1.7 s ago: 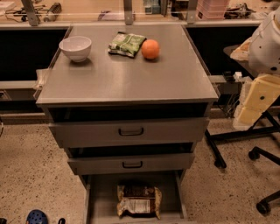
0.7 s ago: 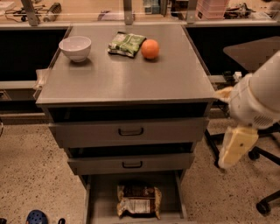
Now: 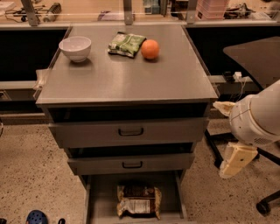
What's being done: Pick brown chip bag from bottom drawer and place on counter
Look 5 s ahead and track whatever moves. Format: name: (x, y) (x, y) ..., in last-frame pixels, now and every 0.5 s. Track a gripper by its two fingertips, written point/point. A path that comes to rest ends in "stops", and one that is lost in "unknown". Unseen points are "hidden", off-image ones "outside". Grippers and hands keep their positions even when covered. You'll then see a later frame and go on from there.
robot gripper with yellow fingers: (213, 104)/(223, 176) (193, 127)/(202, 191) (173, 150)/(181, 206) (158, 165)/(170, 217) (154, 162)/(166, 212) (152, 162)/(162, 209) (150, 162)/(156, 206) (150, 174)/(155, 215) (149, 179)/(154, 219) (149, 179)/(151, 218) (148, 181)/(149, 219)

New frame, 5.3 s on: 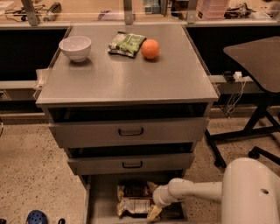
brown chip bag: (139, 201) (139, 201) (138, 203) (138, 203) (136, 203) (135, 204) (136, 203) (133, 203) (135, 195) (142, 186) (146, 182)
robot gripper with yellow fingers: (147, 182)/(149, 220) (145, 186)/(146, 217) (143, 193)/(143, 211) (142, 195)/(143, 208) (141, 196)/(142, 207) (140, 197)/(141, 206) (143, 196)/(145, 204) (140, 196)/(142, 204) (143, 187)/(144, 196) (148, 179)/(150, 187) (151, 177)/(154, 185)

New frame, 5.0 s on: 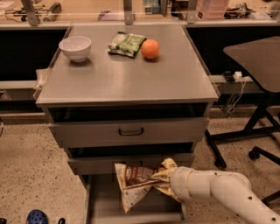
brown chip bag: (146, 182) (152, 169) (155, 161) (161, 145) (167, 123) (171, 108) (177, 91) (180, 88) (182, 77) (183, 67) (182, 53)
robot gripper with yellow fingers: (151, 177)/(154, 185) (159, 160)/(160, 169) (164, 149)/(166, 159) (169, 131)/(171, 142) (175, 107)/(177, 117) (179, 90)/(181, 101) (186, 73)/(185, 86) (190, 70)/(191, 82) (192, 61)/(193, 73) (195, 52)/(195, 64) (194, 41)/(192, 52)

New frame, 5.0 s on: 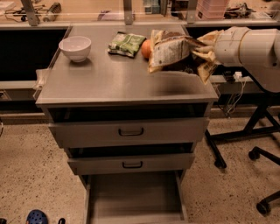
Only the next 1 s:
brown chip bag: (182, 53) (181, 55) (182, 65)
robot gripper with yellow fingers: (194, 41)/(192, 52) (193, 44)/(191, 54) (191, 50)/(192, 62)

